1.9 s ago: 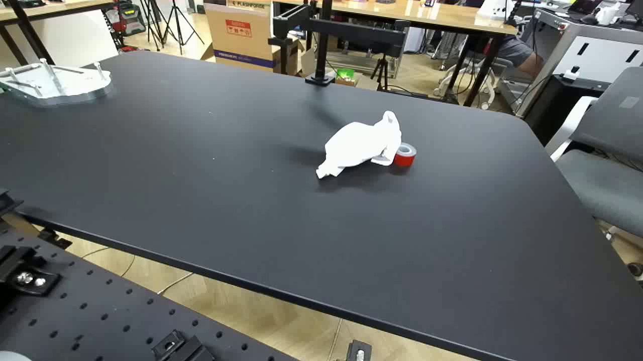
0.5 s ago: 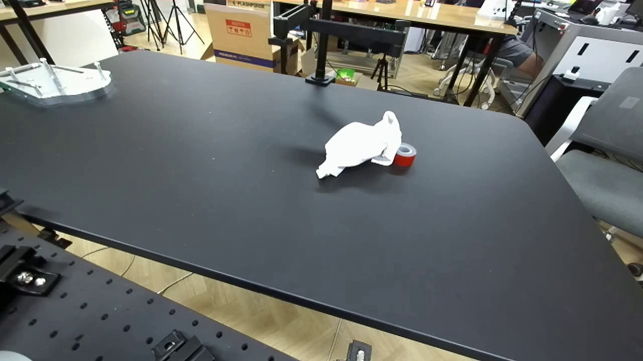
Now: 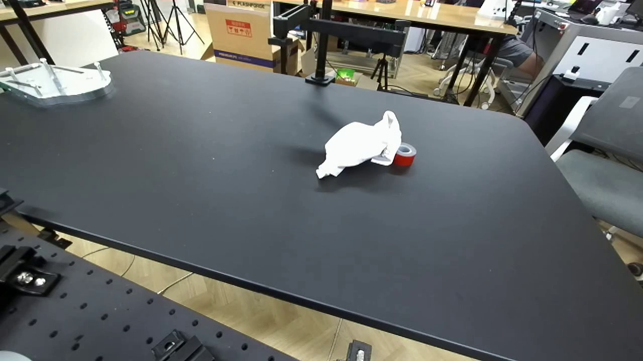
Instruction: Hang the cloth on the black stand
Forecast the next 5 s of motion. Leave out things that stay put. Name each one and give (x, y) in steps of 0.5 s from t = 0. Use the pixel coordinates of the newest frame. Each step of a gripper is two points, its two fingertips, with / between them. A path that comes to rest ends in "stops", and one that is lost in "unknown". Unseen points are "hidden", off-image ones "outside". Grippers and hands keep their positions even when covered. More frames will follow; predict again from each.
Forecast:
white cloth: (361, 143) (361, 143) (361, 143) (361, 143) (361, 143) (361, 143) (361, 143) (359, 148) (351, 148) (359, 137) (371, 107)
gripper: outside outside (424, 48)/(357, 49) (426, 78)/(367, 82) (429, 79)/(372, 85) (421, 108)/(370, 114) (416, 131)/(375, 135) (404, 139)/(388, 141) (376, 133)/(375, 133) (377, 114)/(377, 114) (383, 70)/(382, 70)

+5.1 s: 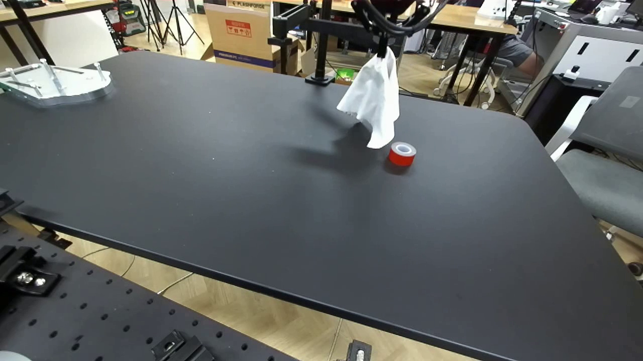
white cloth: (374, 97) (351, 46) (321, 12) (311, 18) (301, 25) (300, 29) (296, 30) (295, 30) (296, 31) (298, 62) (301, 105)
gripper: (383, 56)/(382, 56) outside outside outside outside outside outside (269, 1)/(269, 1) (273, 19)/(262, 16) outside outside

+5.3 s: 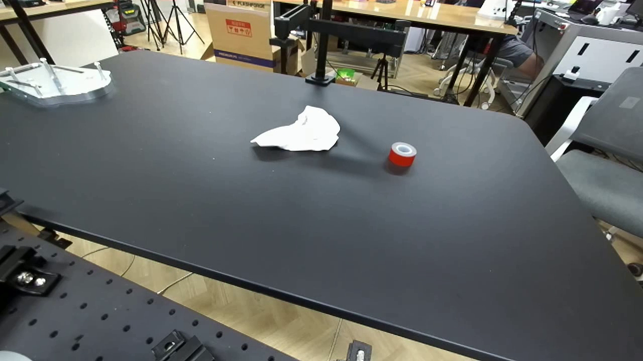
gripper: outside outside (407, 71)/(357, 60) (397, 83)/(349, 70) (386, 84)/(338, 74) (371, 85)/(324, 78) (359, 89)/(315, 84) (355, 91)/(318, 88) (365, 86)/(337, 94) (357, 86)/(335, 101) (357, 86)/(335, 101)

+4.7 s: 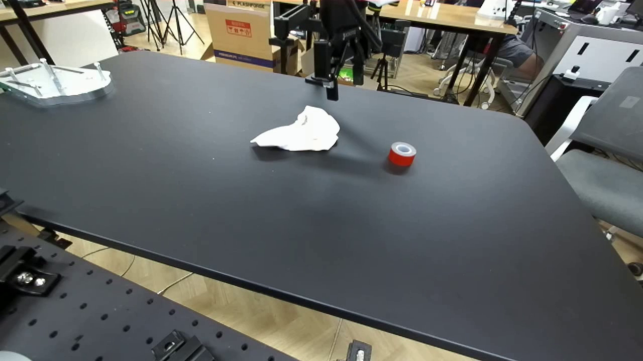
white cloth: (302, 133) (302, 133) (302, 133) (302, 133) (302, 133) (302, 134) (301, 134) (331, 122) (344, 57) (331, 22) (311, 20)
gripper: (357, 86)/(335, 101) (348, 89)/(326, 102) (333, 93)/(321, 109) (346, 104)/(342, 127) (342, 114)/(336, 139) (326, 125)/(315, 143) (326, 130)/(321, 137) (349, 106)/(348, 107) (354, 27)/(353, 29) outside outside

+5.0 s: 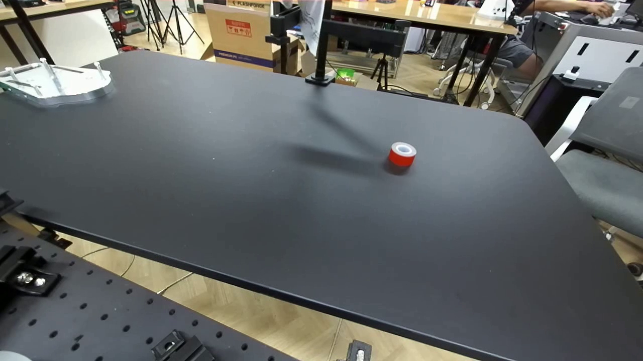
white cloth: (311, 20) (307, 26) (307, 30) (308, 34) (298, 28) (293, 29) (290, 31) stops
gripper: outside outside outside outside outside outside (281, 12)/(279, 13) (282, 15)/(280, 17) (287, 9)/(272, 22) outside/(251, 23) outside/(247, 8)

